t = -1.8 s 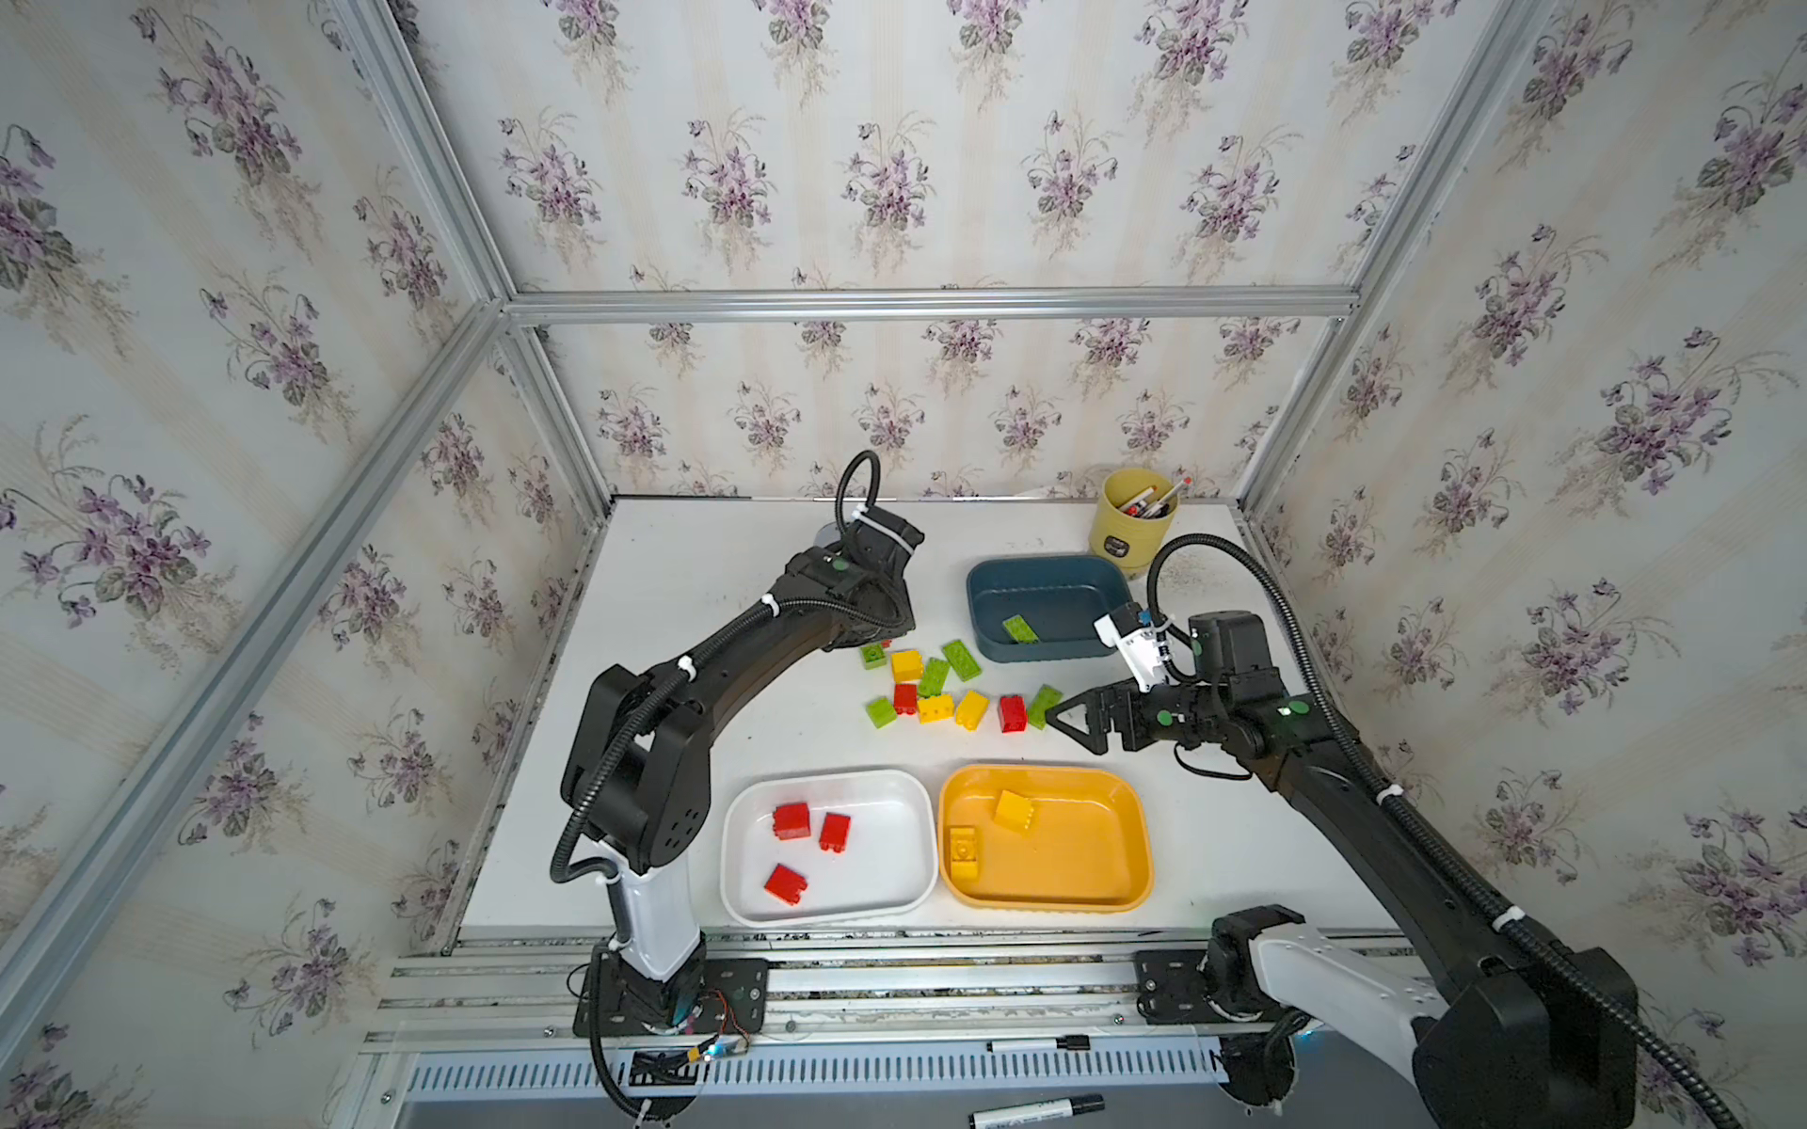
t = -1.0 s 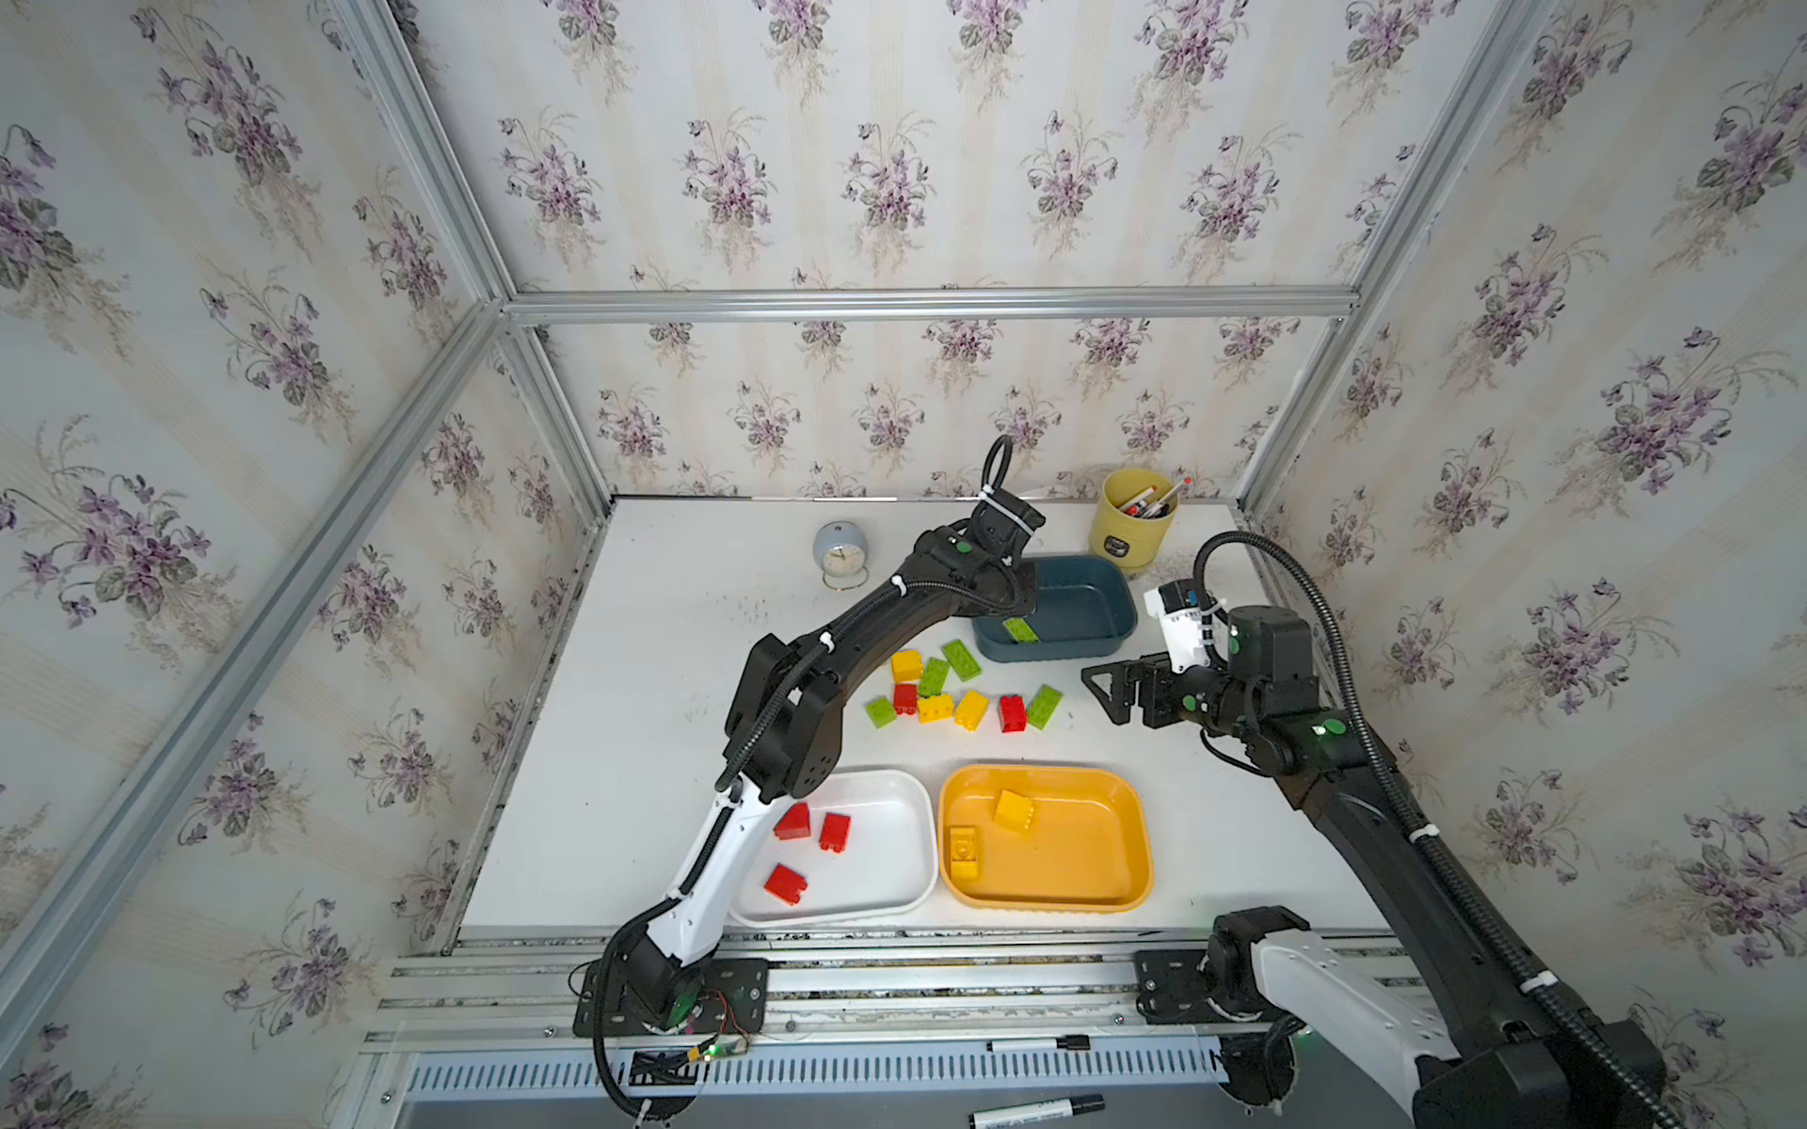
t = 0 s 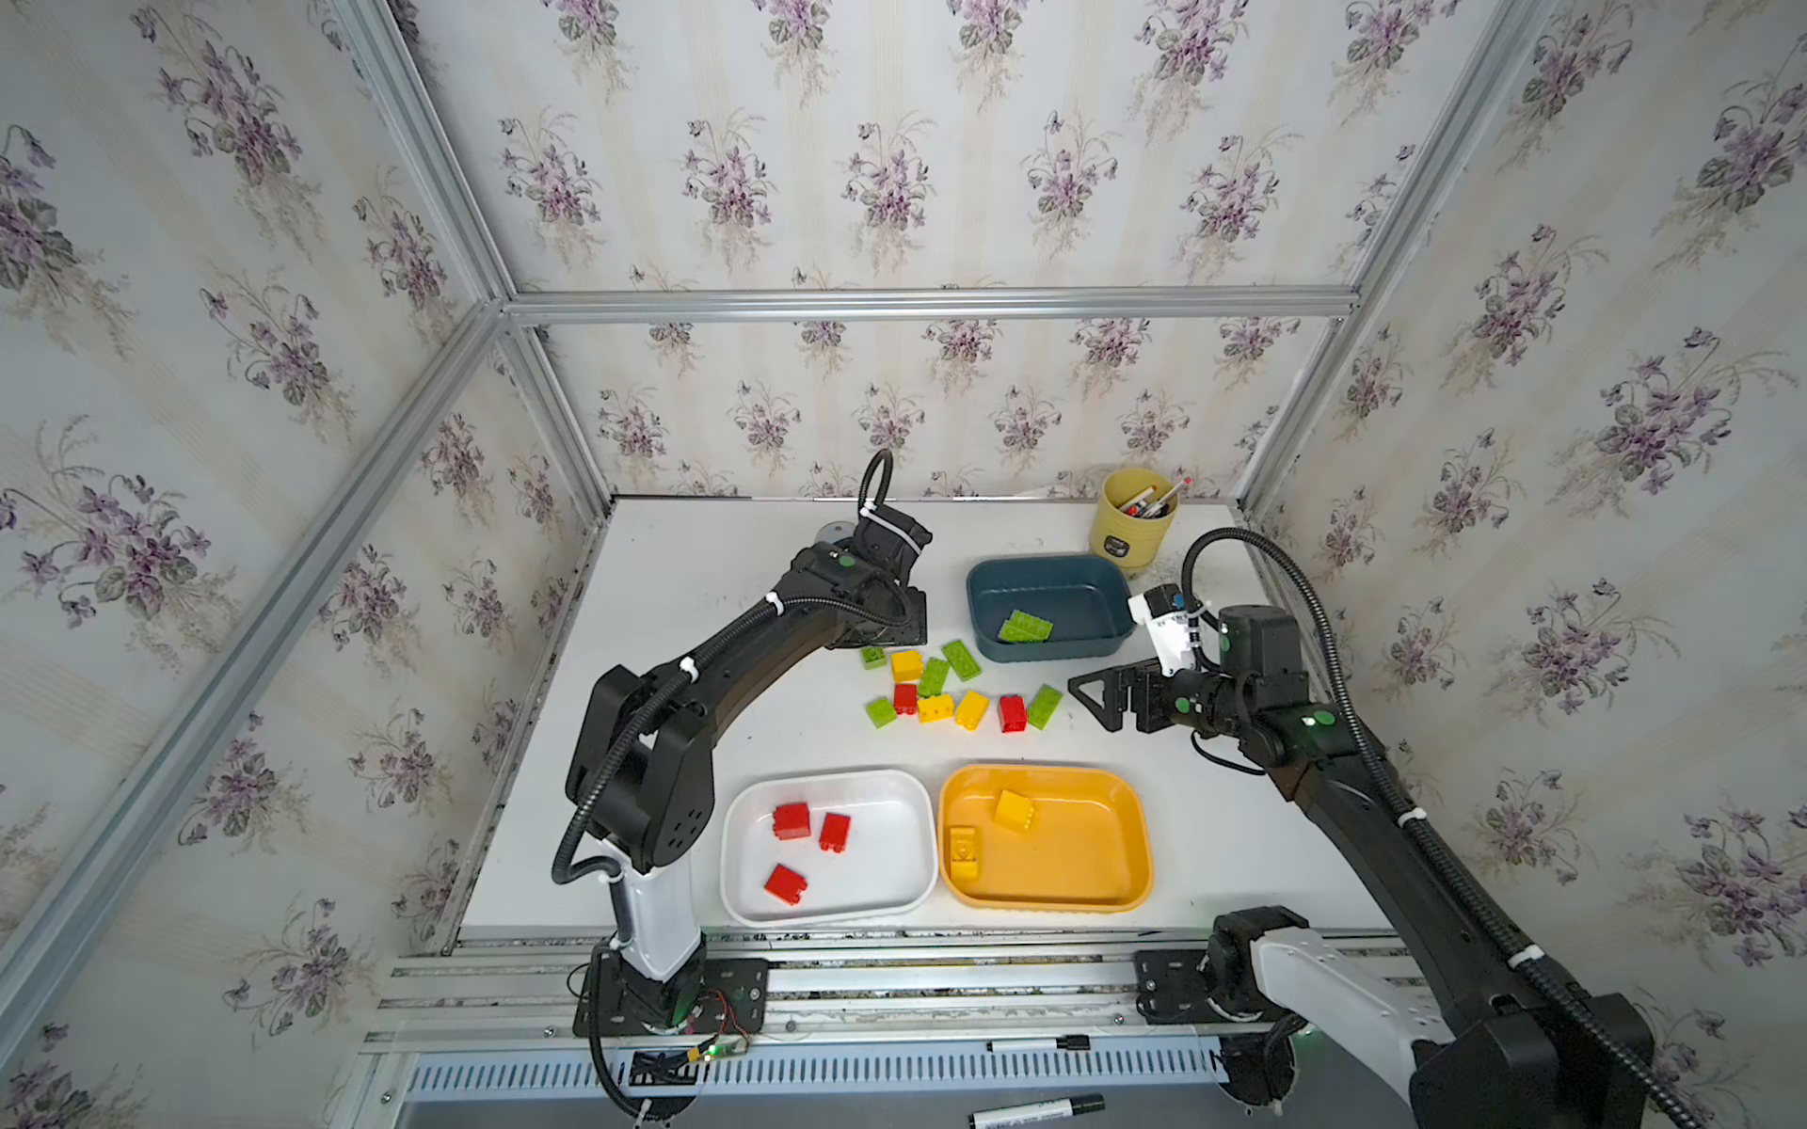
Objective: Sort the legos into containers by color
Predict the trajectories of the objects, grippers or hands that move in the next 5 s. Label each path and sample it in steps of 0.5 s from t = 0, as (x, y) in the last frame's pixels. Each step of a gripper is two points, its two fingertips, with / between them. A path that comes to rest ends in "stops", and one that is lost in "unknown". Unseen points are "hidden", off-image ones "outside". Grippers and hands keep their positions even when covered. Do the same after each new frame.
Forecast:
small green lego brick: (872, 655) (872, 655) hidden hidden hidden hidden hidden (1019, 621) stops
robot's left gripper: (865, 631)/(914, 628) (859, 655)/(896, 649) (858, 657)/(888, 652) (862, 662)/(892, 656) (862, 652)/(882, 649) (933, 588)/(954, 586) (1004, 587)/(1024, 586) (980, 567)/(1030, 565) (908, 638)/(960, 647) (883, 694)/(916, 730) (878, 694)/(902, 730)
robot's right gripper: (1070, 684)/(1121, 672) (1068, 689)/(1118, 678) (1067, 690)/(1116, 680) (1066, 690)/(1115, 680) (1066, 690)/(1115, 680) (1068, 678)/(1117, 669) (1095, 651)/(1158, 644) (1097, 651)/(1160, 644) (1079, 663)/(1133, 653) stops

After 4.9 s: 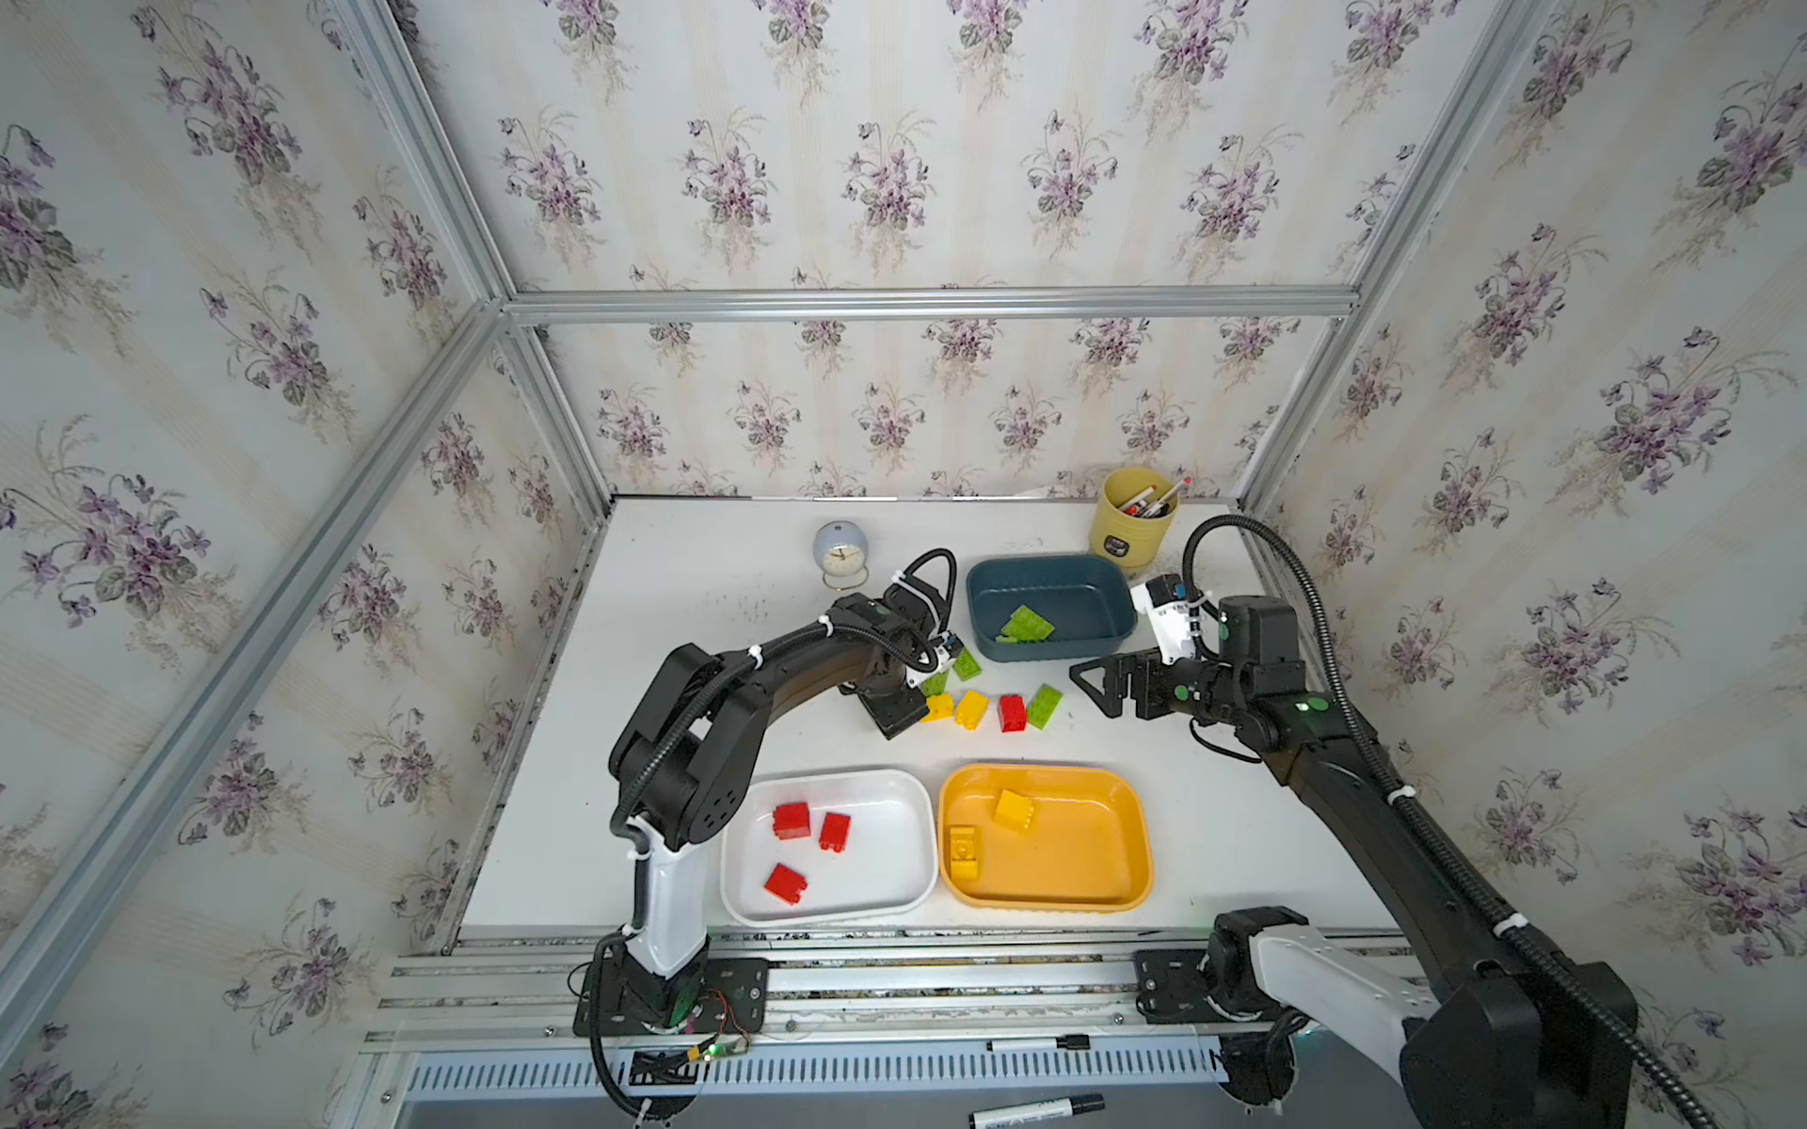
robot's left gripper: (877, 692)/(903, 729) (881, 709)/(891, 726) (912, 651)/(927, 668) (994, 588)/(1013, 595) (996, 595)/(1031, 601) (973, 572)/(1017, 589) (871, 617)/(912, 645) (857, 631)/(890, 658) (858, 633)/(887, 660) stops

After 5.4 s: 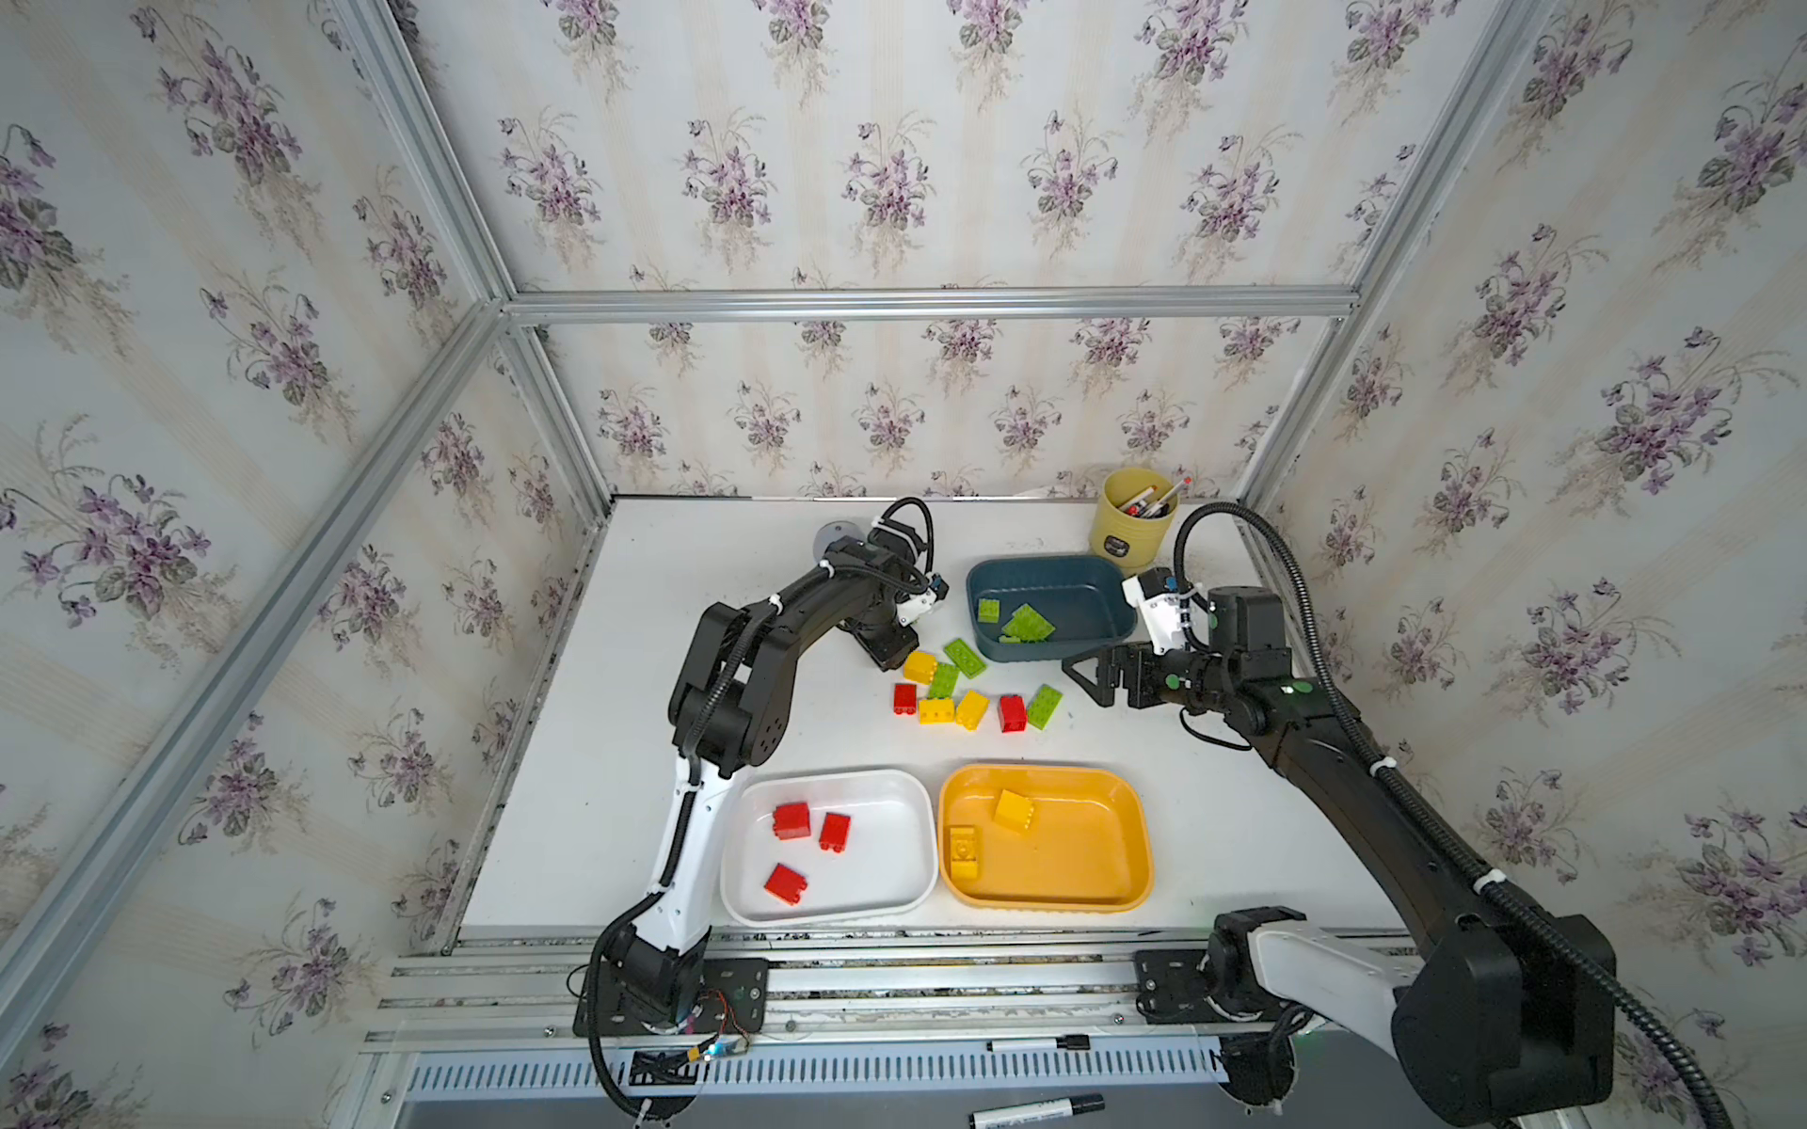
robot's left gripper: (877, 643)/(897, 666) (880, 635)/(898, 656) (882, 639)/(899, 657) (876, 633)/(889, 647) (858, 646)/(876, 660) (843, 737)/(866, 749) (817, 837)/(846, 846) (840, 760)/(901, 777) (860, 670)/(919, 685) (854, 623)/(910, 628) (846, 612)/(899, 605)
robot's right gripper: (1064, 664)/(1112, 657) (1063, 664)/(1110, 657) (1063, 663)/(1110, 657) (1062, 663)/(1109, 656) (1060, 660)/(1106, 653) (1046, 672)/(1088, 663) (1037, 680)/(1077, 671) (1039, 679)/(1078, 668) (1047, 688)/(1089, 676) stops

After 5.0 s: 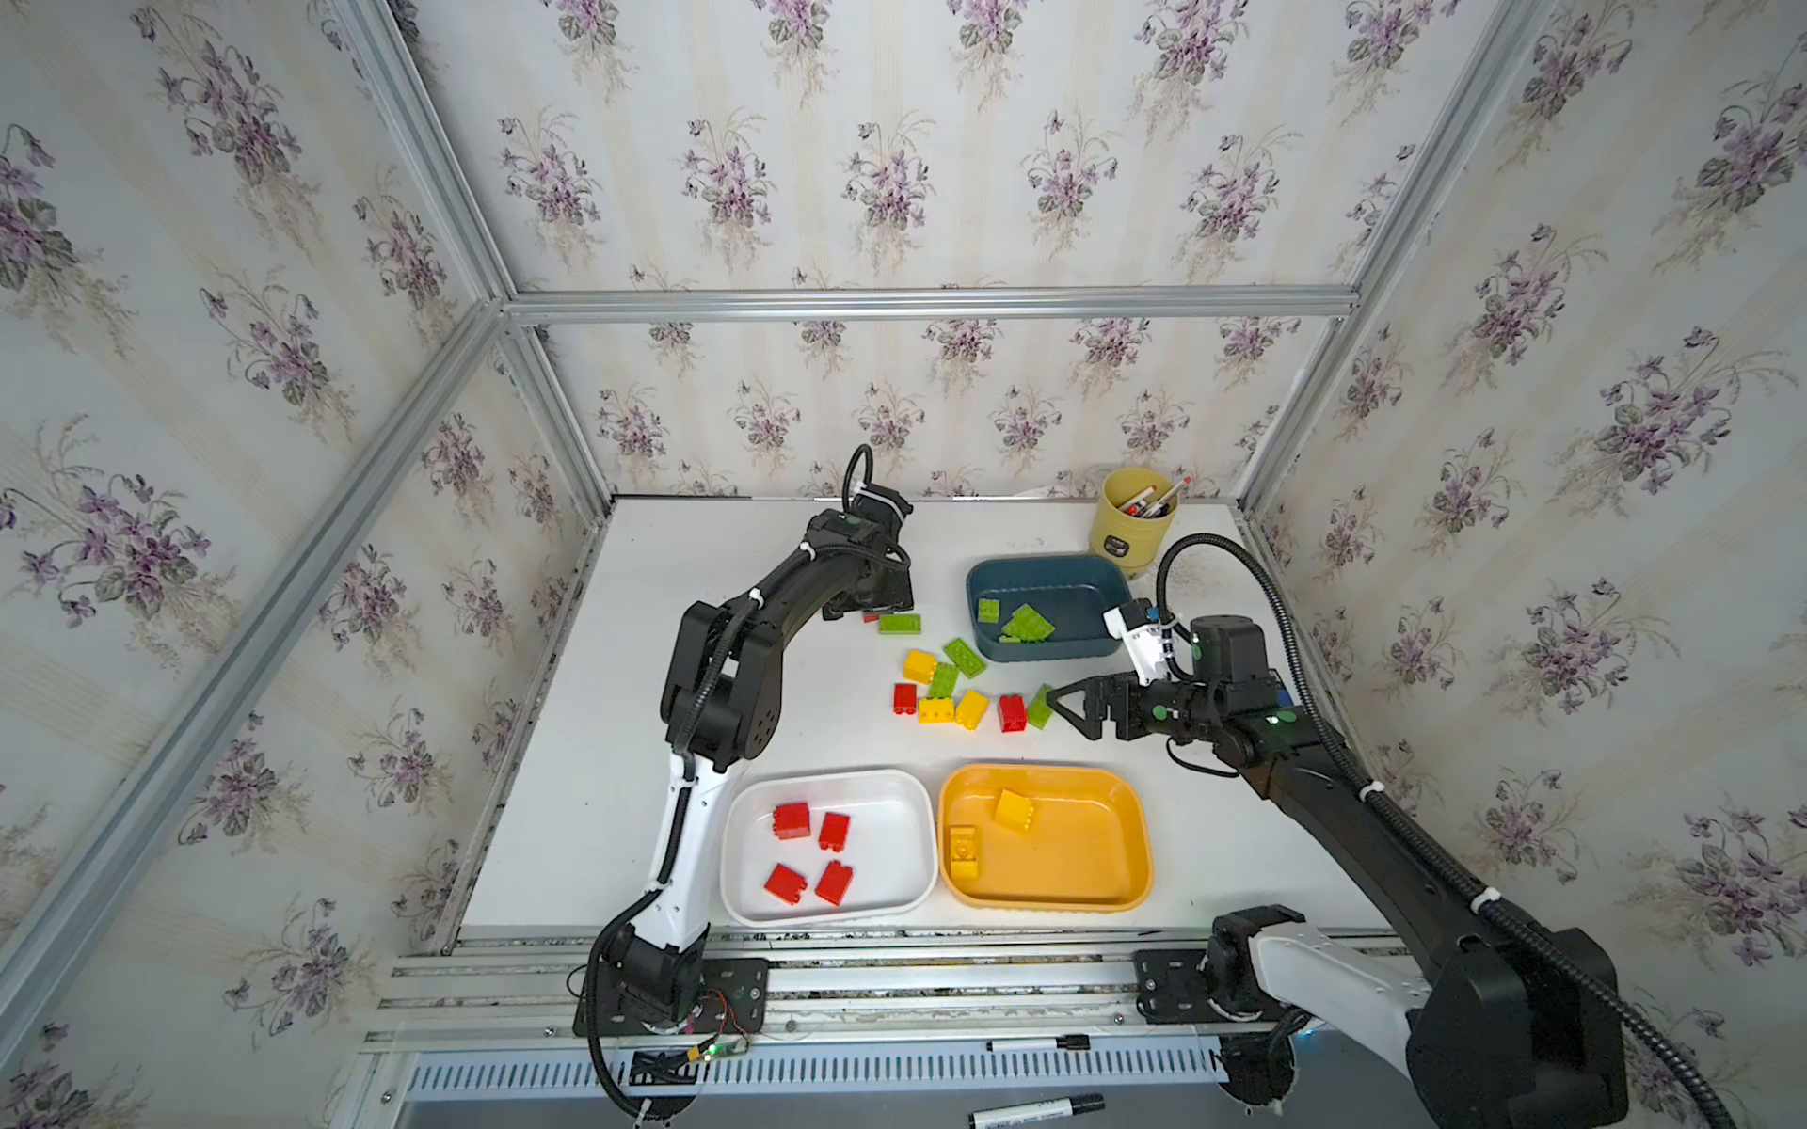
red lego brick: (875, 607) (875, 607) (872, 607) (860, 606) (853, 604) (854, 604) (855, 604) (851, 613) (841, 630) (832, 635) (824, 635)
robot's left gripper: (846, 612)/(899, 605) (853, 607)/(903, 599) (858, 610)/(900, 609) (836, 600)/(876, 607) (842, 594)/(890, 598) (837, 625)/(871, 594) (836, 625)/(860, 590) (836, 630)/(858, 600) (822, 646)/(842, 625) (818, 623)/(833, 609) (799, 680)/(821, 668)
robot's right gripper: (1047, 698)/(1090, 690) (1044, 694)/(1087, 685) (1041, 687)/(1084, 679) (1039, 686)/(1083, 677) (1039, 686)/(1083, 677) (1040, 686)/(1083, 677) (1039, 684)/(1081, 675) (1037, 679)/(1078, 670) (1037, 679)/(1077, 669) (1036, 677)/(1076, 668) (1018, 706)/(1048, 687)

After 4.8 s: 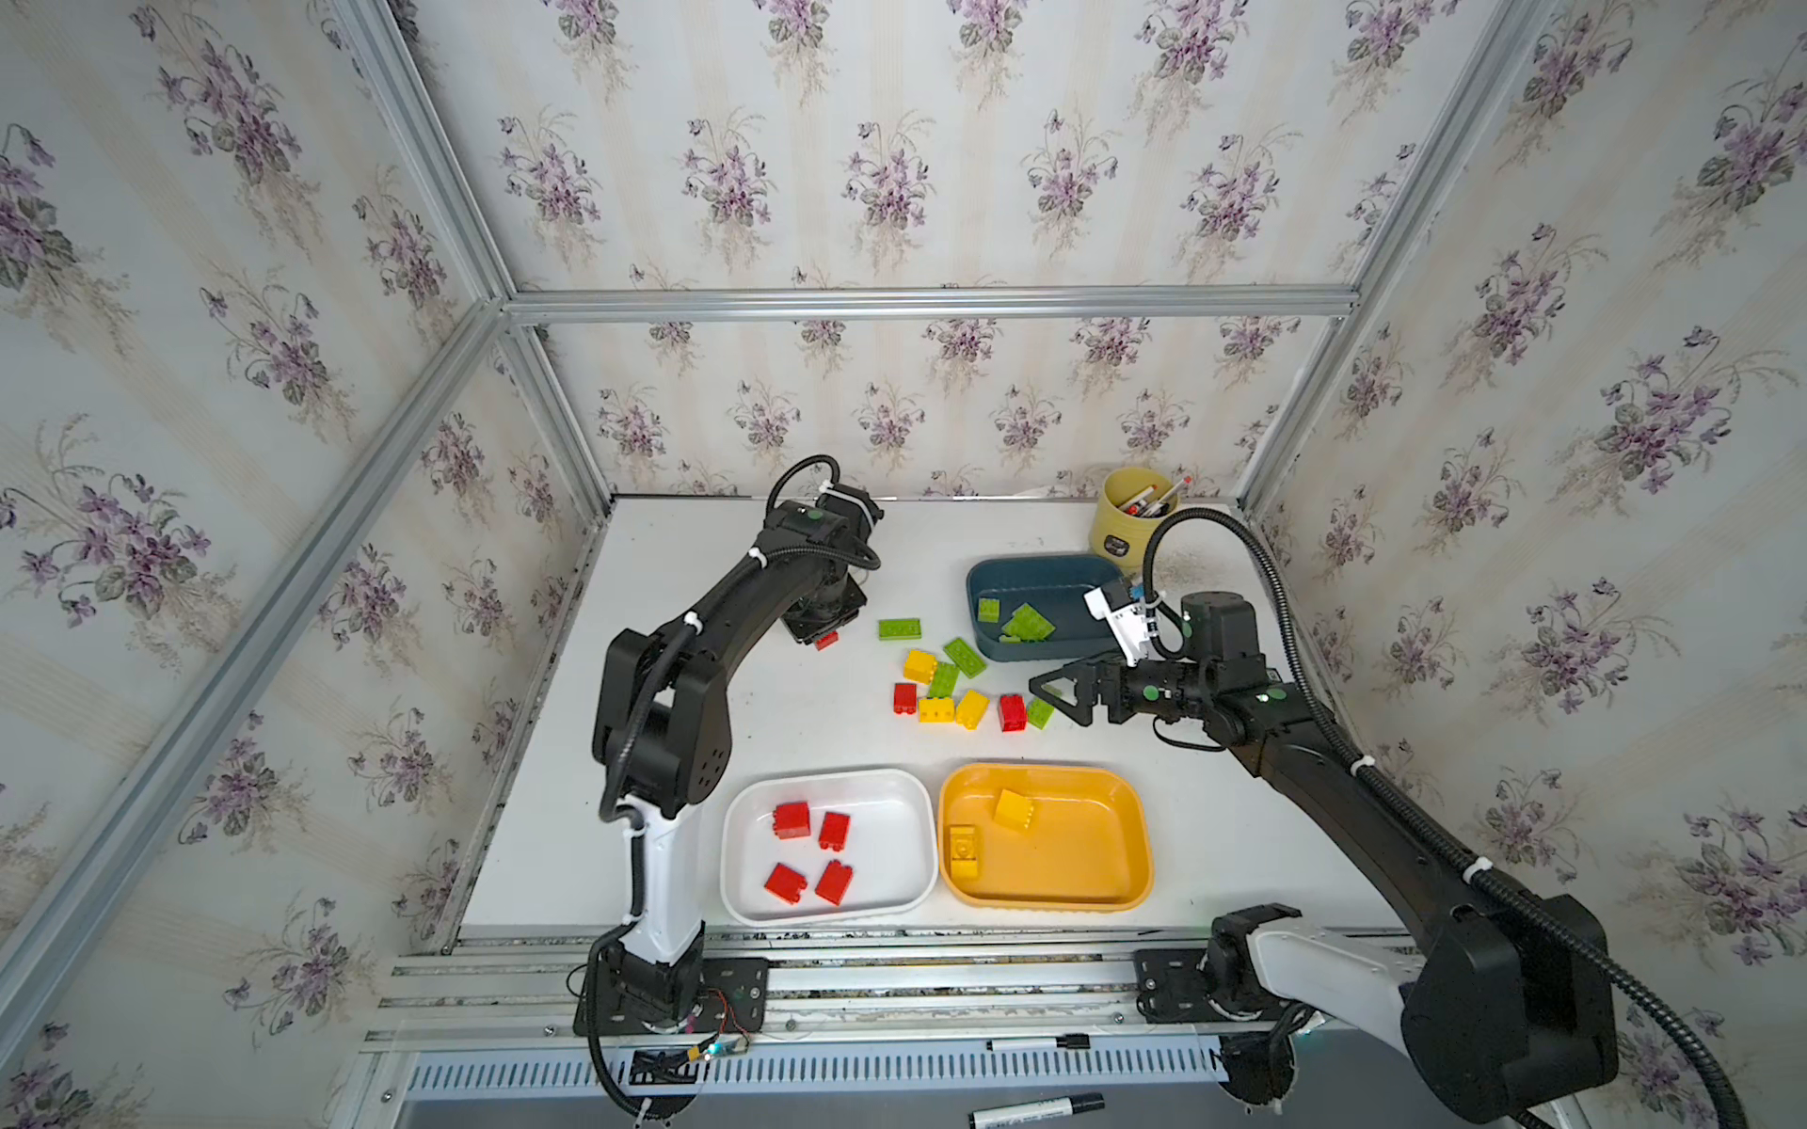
red lego brick: (824, 635) hidden hidden (808, 852) stops
red lego brick: (903, 697) (903, 697) (903, 697) (903, 697) (903, 697) (903, 697) (898, 697) hidden hidden (876, 852) (878, 850)
robot's left gripper: (809, 638)/(829, 626) (802, 773)/(828, 763) (792, 852)/(829, 842) (819, 756)/(883, 748) (857, 702)/(905, 700) (879, 701)/(919, 700) (890, 705)/(908, 705) (865, 724)/(888, 724) (855, 834)/(880, 835) (868, 793)/(927, 804) (879, 646)/(926, 681)
robot's right gripper: (1029, 686)/(1062, 672) (993, 741)/(1021, 714) (986, 751)/(1015, 723) (989, 747)/(1022, 716) (1004, 731)/(1045, 701) (1016, 730)/(1059, 702) (1016, 732)/(1059, 705) (1013, 742)/(1047, 712) (1007, 752)/(1036, 721) (1009, 754)/(1039, 722) (1016, 734)/(1056, 702)

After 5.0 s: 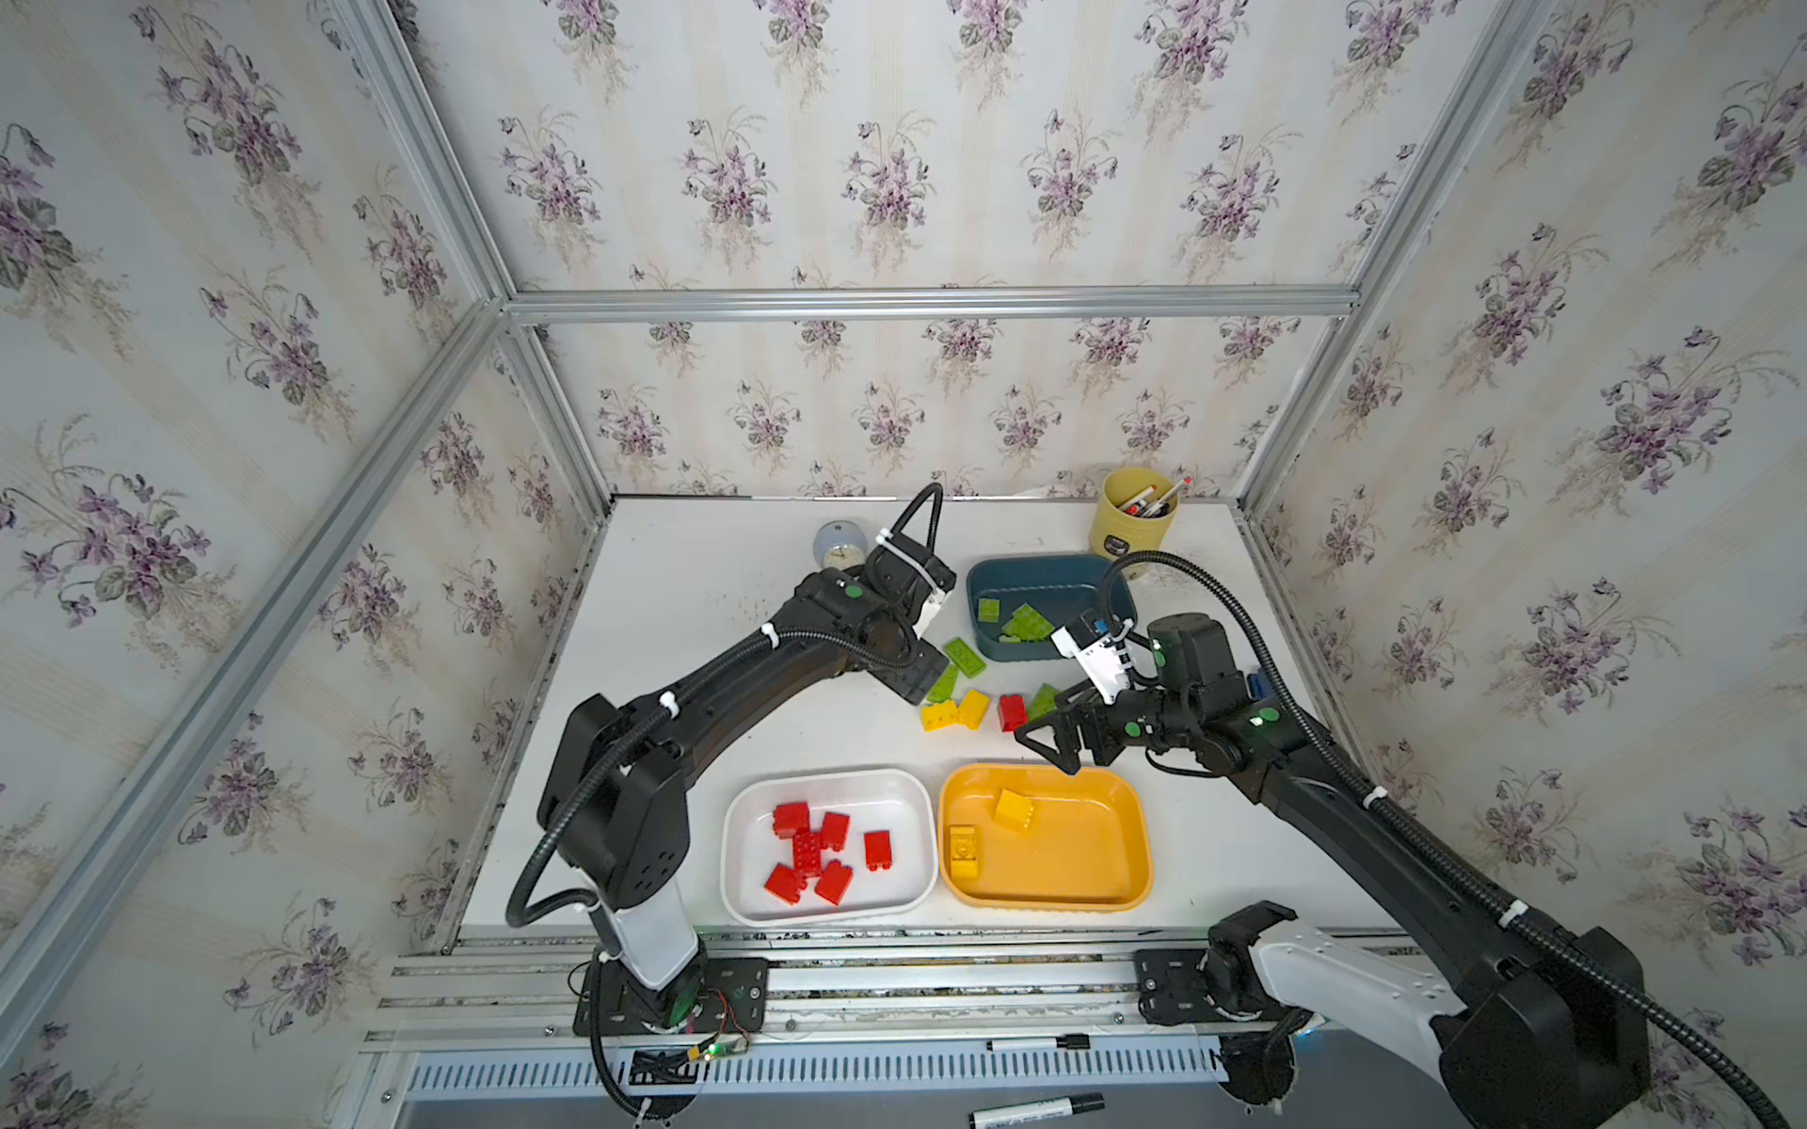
long green lego brick: hidden (898, 629) hidden hidden hidden hidden hidden (997, 584) hidden hidden hidden
robot's left gripper: (879, 646)/(926, 681) (895, 597)/(924, 636) (884, 603)/(908, 640) (889, 602)/(908, 638) (895, 618)/(910, 648) (891, 629)/(899, 643) (915, 579)/(926, 594) (991, 594)/(1008, 603) (971, 563)/(1025, 586) (874, 621)/(933, 643) (805, 686)/(860, 696)
robot's right gripper: (1016, 734)/(1056, 702) (1024, 730)/(1067, 700) (1028, 728)/(1072, 700) (1027, 727)/(1072, 701) (1024, 723)/(1069, 699) (1024, 718)/(1068, 694) (1027, 709)/(1072, 685) (1048, 682)/(1099, 661) (1044, 688)/(1093, 669) (984, 678)/(1026, 651) (908, 676)/(942, 639)

